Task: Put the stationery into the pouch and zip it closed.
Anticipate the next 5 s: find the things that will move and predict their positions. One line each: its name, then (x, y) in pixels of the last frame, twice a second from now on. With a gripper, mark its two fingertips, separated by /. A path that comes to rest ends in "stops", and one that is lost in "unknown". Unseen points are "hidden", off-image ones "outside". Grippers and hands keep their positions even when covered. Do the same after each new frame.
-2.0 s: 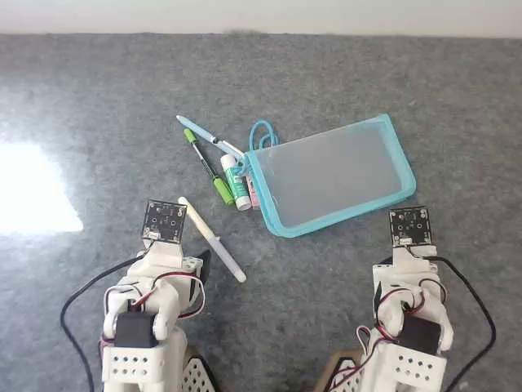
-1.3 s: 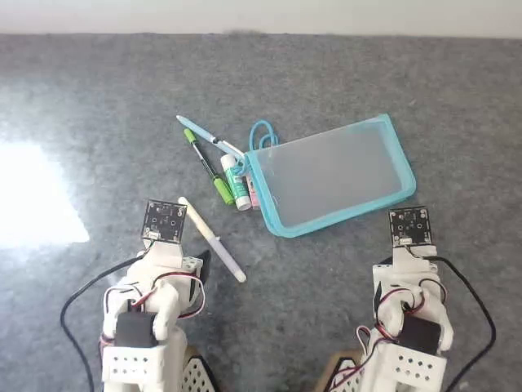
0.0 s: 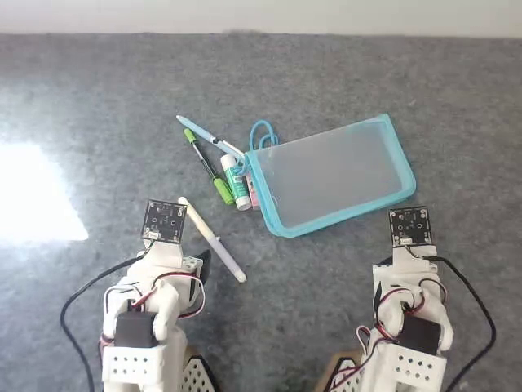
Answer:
left gripper: (179, 250)/(207, 251) (179, 250)/(207, 251) (179, 250)/(207, 251) (179, 250)/(207, 251) (179, 250)/(207, 251) (192, 249)/(219, 255) (216, 253)/(241, 265) (200, 246)/(224, 258) (170, 236)/(194, 243) (148, 229)/(172, 231) (148, 229)/(172, 231)
right gripper: (388, 257)/(401, 256) (388, 257)/(401, 256) (388, 257)/(401, 256) (388, 257)/(401, 256) (388, 257)/(401, 256) (388, 257)/(401, 256) (380, 255)/(393, 253) (351, 227)/(364, 221) (305, 205)/(321, 195) (257, 198)/(275, 185) (272, 200)/(288, 187)

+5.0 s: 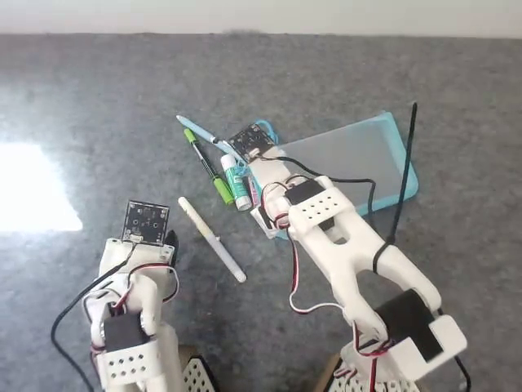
translucent blue-edged zipper pouch: (334, 174) (333, 173) (354, 167) (387, 161) (393, 155) (393, 155) (393, 155) (394, 153) (396, 151) stops
right gripper: (272, 200)/(288, 187) (252, 225)/(267, 208) (274, 207)/(290, 194) (322, 195)/(340, 184) (308, 189)/(329, 177) (291, 175)/(314, 176) (301, 170)/(322, 178) (307, 168)/(325, 178) (311, 166)/(327, 175) (319, 164)/(334, 171) (318, 161)/(340, 161)

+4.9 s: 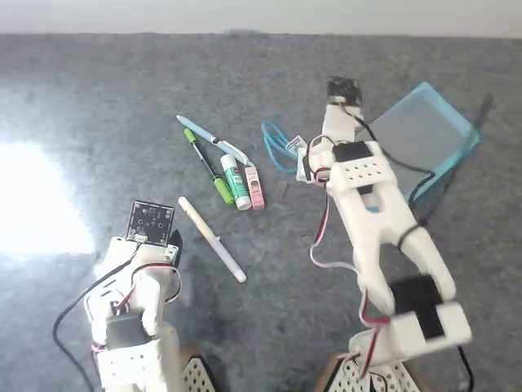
translucent blue-edged zipper pouch: (398, 149) (398, 149) (401, 148) (411, 145) (416, 143) (415, 143) (413, 143) (409, 143) (381, 150) (350, 163) (335, 176)
left gripper: (153, 229)/(177, 230) (153, 229)/(177, 230) (153, 229)/(177, 230) (153, 229)/(177, 230) (153, 229)/(177, 230) (153, 229)/(177, 230) (153, 229)/(177, 230) (153, 229)/(177, 230) (153, 229)/(177, 230) (152, 226)/(176, 228) (161, 207)/(202, 218)
right gripper: (322, 161)/(343, 163) (303, 159)/(328, 156) (305, 156)/(327, 154) (320, 151)/(340, 152) (325, 147)/(343, 155) (316, 150)/(334, 162) (314, 156)/(327, 166) (314, 163)/(323, 167) (302, 163)/(309, 162) (296, 180)/(302, 176) (298, 204)/(304, 198)

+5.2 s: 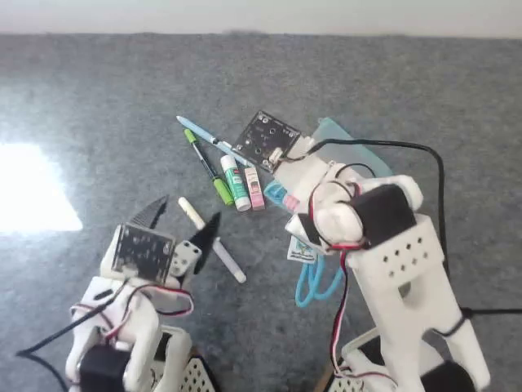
translucent blue-edged zipper pouch: (331, 180) (332, 183) (332, 185) (334, 192) (335, 190) (335, 189) (334, 192) (334, 194) (334, 194) (328, 193) (321, 192)
left gripper: (168, 195)/(219, 213) (202, 185)/(264, 215) (220, 176)/(276, 208) (224, 176)/(276, 212) (226, 180)/(278, 215) (229, 181)/(282, 217) (228, 179)/(280, 215) (223, 181)/(275, 218) (232, 181)/(281, 217) (229, 181)/(270, 213) (223, 180)/(255, 207)
right gripper: (299, 212)/(305, 206) (302, 213)/(308, 207) (301, 218)/(307, 212) (297, 229)/(304, 222) (300, 222)/(307, 216) (302, 220)/(308, 214) (298, 226)/(304, 220) (299, 229)/(305, 223) (299, 229)/(305, 222) (293, 232)/(303, 219) (286, 236)/(301, 215)

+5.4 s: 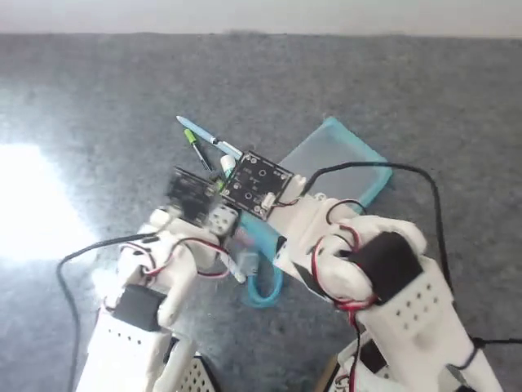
translucent blue-edged zipper pouch: (315, 192) (309, 192) (308, 191) (312, 189) (313, 188) (312, 189) (314, 188) (319, 186) (321, 184) (329, 195) (318, 214)
left gripper: (219, 180)/(243, 203) (159, 169)/(191, 175) (130, 167)/(162, 166) (124, 169)/(149, 167) (126, 168)/(149, 167) (81, 166)/(103, 160) (44, 170)/(65, 162) (46, 168)/(68, 162) (55, 162)/(78, 161) (102, 156)/(129, 166) (158, 175)/(204, 205)
right gripper: (280, 239)/(299, 212) (270, 242)/(291, 216) (258, 236)/(279, 214) (249, 231)/(269, 213) (279, 216)/(299, 199) (246, 234)/(264, 214) (232, 240)/(249, 222) (237, 239)/(251, 226) (247, 235)/(255, 227) (270, 236)/(277, 229) (283, 257)/(288, 250)

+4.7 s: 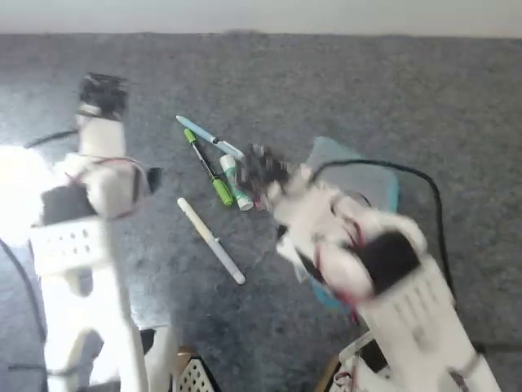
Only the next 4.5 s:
translucent blue-edged zipper pouch: (333, 203) (308, 222) (306, 219) (304, 216) (302, 215) (300, 215) (298, 213) (274, 195) (252, 174) (236, 163)
left gripper: (130, 154)/(161, 169) (177, 189)/(233, 229) (185, 189)/(242, 229) (189, 188)/(248, 227) (181, 185)/(241, 224) (179, 181)/(234, 222) (191, 188)/(235, 231) (194, 183)/(213, 201) (186, 178)/(193, 182) (170, 174)/(177, 178)
right gripper: (284, 237)/(290, 230) (282, 270)/(287, 263) (271, 258)/(276, 250) (262, 247)/(267, 240) (262, 246)/(266, 239) (260, 251)/(265, 243) (255, 262)/(259, 254) (274, 244)/(279, 237) (311, 219)/(315, 213) (333, 202)/(338, 196)

